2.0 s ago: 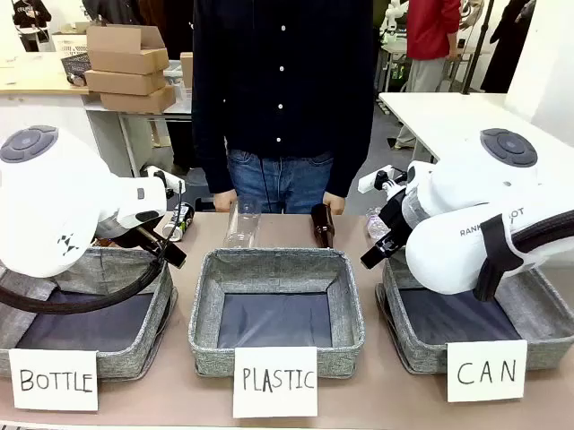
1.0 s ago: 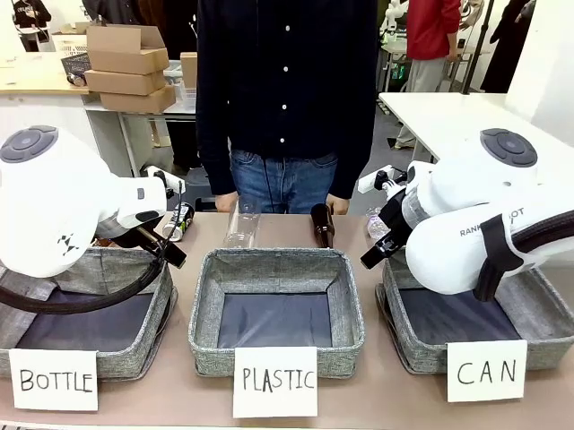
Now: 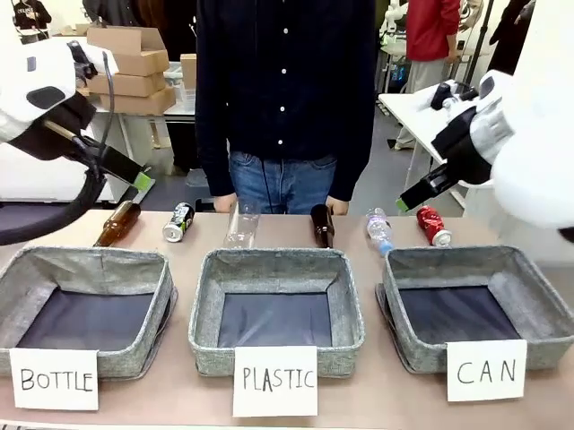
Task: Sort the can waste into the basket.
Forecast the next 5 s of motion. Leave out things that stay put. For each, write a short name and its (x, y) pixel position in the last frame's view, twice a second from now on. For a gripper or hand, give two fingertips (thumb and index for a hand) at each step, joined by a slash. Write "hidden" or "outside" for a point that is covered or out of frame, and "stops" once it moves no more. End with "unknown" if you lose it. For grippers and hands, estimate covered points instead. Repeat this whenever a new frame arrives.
small plastic bottle with blue cap: (379, 231) (379, 231) (379, 231) (379, 231) (379, 231) hidden hidden (267, 287) (272, 317) (279, 313) (282, 311)
hand on the left: (234, 212)/(227, 219) (235, 212)/(228, 219) (233, 212)/(226, 218) (231, 211)/(224, 218) (233, 211)/(226, 217) (232, 210)/(225, 217) (230, 209)/(222, 216) (225, 209)/(217, 216) (219, 210)/(211, 216) (216, 212)/(209, 218) (212, 213)/(205, 219)
hand on the right: (326, 210)/(335, 216) (327, 210)/(335, 216) (327, 200)/(333, 208) (330, 177)/(330, 189) (353, 174)/(381, 183) (317, 77)/(337, 81) (289, 0)/(302, 0) (272, 189)/(282, 203) (275, 288)/(271, 316) (305, 224)/(309, 234) (316, 205)/(323, 210)
robot's left gripper: (145, 183)/(107, 165) (115, 170)/(111, 185) (70, 137)/(85, 178) (63, 140)/(79, 179) (64, 141)/(80, 180) (56, 143)/(68, 177) (100, 226)/(83, 221) (129, 209)/(108, 204) (174, 190)/(141, 190) (179, 228)/(145, 223) (191, 230)/(160, 225)
robot's right gripper: (437, 183)/(403, 201) (461, 204)/(450, 188) (508, 198)/(513, 159) (500, 207)/(505, 170) stops

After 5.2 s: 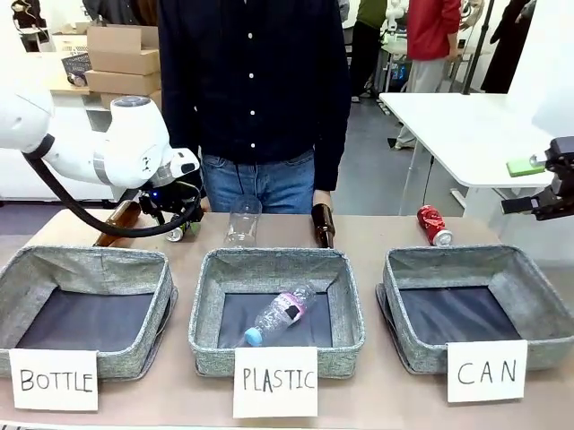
black soda can: (178, 222) (179, 222) (180, 222) (179, 218) (153, 218) (146, 219) (232, 219) (314, 228) (387, 249) (460, 270) (463, 279)
large clear plastic bottle: (242, 228) (242, 228) (242, 228) (245, 226) hidden hidden hidden (265, 2) stops
hand on the left: (210, 213)/(203, 219) (216, 213)/(209, 219) (237, 202)/(221, 209) (266, 200)/(231, 211) (267, 104)/(238, 110) (264, 1)/(245, 0) (255, 7)/(241, 0) (250, 10)/(239, 0) (250, 6)/(239, 0) stops
robot's left gripper: (192, 230)/(161, 225) (188, 229)/(173, 226) (187, 229)/(173, 226) (184, 226)/(171, 224) (174, 197)/(160, 196) (116, 247)/(113, 239) (136, 244)/(133, 235) (383, 243)/(371, 229) (498, 282)/(485, 261) (479, 292)/(462, 264) (492, 296)/(470, 259)
robot's right gripper: (503, 207)/(508, 169) (503, 207)/(508, 169) (503, 207)/(508, 169) (503, 207)/(508, 169) (503, 206)/(508, 169) (503, 206)/(508, 169) (504, 206)/(509, 169) outside outside outside outside

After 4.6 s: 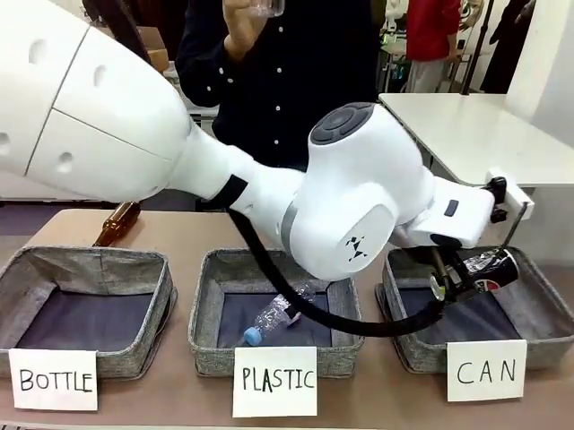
small plastic bottle with blue cap: (283, 312) (283, 312) (283, 312) (283, 312) (283, 312) (283, 312) (285, 312) (292, 314) (299, 314) stops
black soda can: (474, 274) (461, 280) (447, 286) (435, 291) stops
large clear plastic bottle: (265, 1) (265, 1) (265, 1) (265, 1) (262, 3) (265, 140) (277, 285) (268, 311) (257, 310) stops
hand on the left: (251, 3)/(239, 0) (251, 3)/(239, 0) (252, 3)/(239, 0) (253, 3)/(239, 0) (248, 12)/(234, 0) (250, 130)/(224, 158) (263, 249)/(245, 273) (254, 221)/(245, 237) (239, 175)/(236, 187) (226, 195)/(221, 204) (213, 214)/(206, 220)
hand on the right: outside outside outside outside (325, 209)/(333, 216) (326, 208)/(334, 214) (330, 209)/(337, 214) (330, 210)/(338, 214) (328, 210)/(336, 214) (320, 209)/(328, 215) (313, 209)/(321, 215)
robot's left gripper: (484, 298)/(459, 256) (491, 295)/(467, 254) (467, 299)/(439, 259) (351, 246)/(325, 227) (147, 224)/(133, 237) (130, 211)/(120, 232) (135, 214)/(124, 234) stops
robot's right gripper: outside outside outside (516, 204)/(509, 178) (412, 189)/(413, 153) (405, 200)/(401, 157) (404, 199)/(401, 156) (404, 199)/(402, 156) (412, 201)/(392, 175) (474, 204)/(435, 201) (471, 206)/(431, 203)

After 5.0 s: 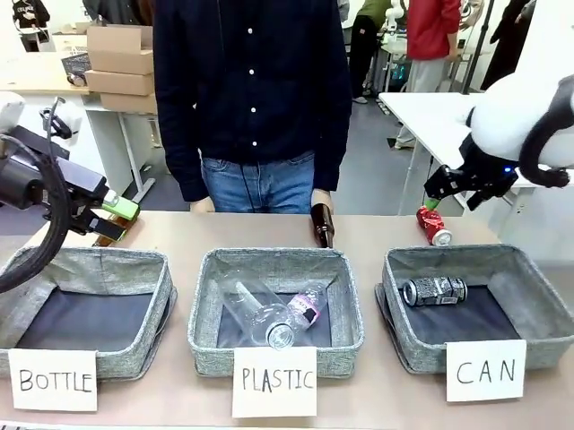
red soda can: (434, 226) (434, 226) (434, 226) (433, 227) (433, 227) (436, 220) (447, 212) (472, 234) (482, 241) (482, 297) (479, 332)
brown glass bottle: (324, 228) (324, 228) (320, 228) (280, 39) (269, 1) (266, 0) hidden (119, 230) (112, 284) (107, 319) (108, 318)
hand on the left: (213, 214)/(206, 220) (221, 213)/(213, 219) (230, 212)/(222, 219) (224, 212)/(217, 219) (232, 92)/(222, 94) (231, 1)/(219, 0) (206, 26)/(193, 27) (161, 153)/(138, 161) (131, 276)/(95, 279) (168, 225)/(149, 231) (206, 192)/(200, 201)
hand on the right: (313, 209)/(321, 215) (311, 195)/(318, 199) (305, 224)/(333, 234) (280, 44)/(295, 39) (275, 7)/(285, 0) (277, 34)/(283, 35) (285, 107)/(288, 119) (315, 182)/(321, 188) (328, 211)/(333, 214) (326, 211)/(332, 215) (319, 212)/(326, 217)
robot's right gripper: (471, 206)/(431, 203) (464, 215)/(429, 218) (452, 231)/(419, 229) (436, 228)/(428, 227) (433, 224)/(432, 224) (441, 225)/(426, 223) (447, 187)/(431, 183) (472, 223)/(466, 223) (480, 235)/(478, 243) (481, 231)/(479, 242) (479, 225)/(476, 233)

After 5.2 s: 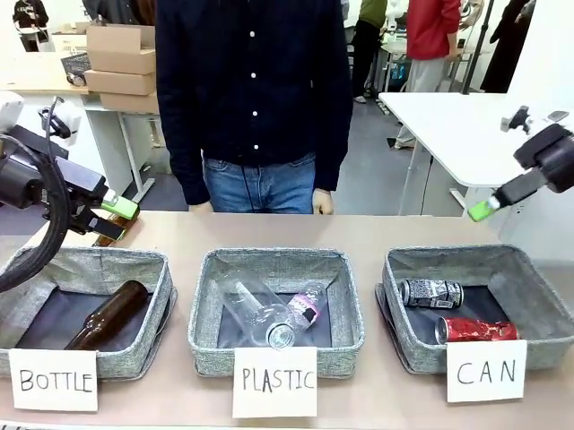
brown glass bottle: (117, 226) (117, 226) (117, 226) (117, 226) (244, 137) hidden (231, 48) (100, 249) (68, 318) stops
hand on the left: (212, 214)/(205, 220) (211, 215)/(204, 221) (201, 216)/(191, 220) (134, 227)/(109, 219) (261, 124)/(242, 143) (260, 35)/(245, 41) (232, 46)/(214, 44) (126, 231)/(93, 238) (93, 292)/(52, 298) (153, 219)/(138, 225) (211, 214)/(203, 220)
hand on the right: (316, 212)/(323, 217) (315, 212)/(322, 217) (317, 212)/(324, 217) (326, 212)/(334, 217) (327, 212)/(334, 217) (327, 213)/(334, 217) (327, 213)/(334, 217) (328, 212)/(335, 215) (329, 210)/(333, 213) (324, 212)/(331, 216) (318, 212)/(326, 217)
robot's right gripper: (475, 214)/(475, 208) (493, 178)/(503, 133) (488, 183)/(497, 143) stops

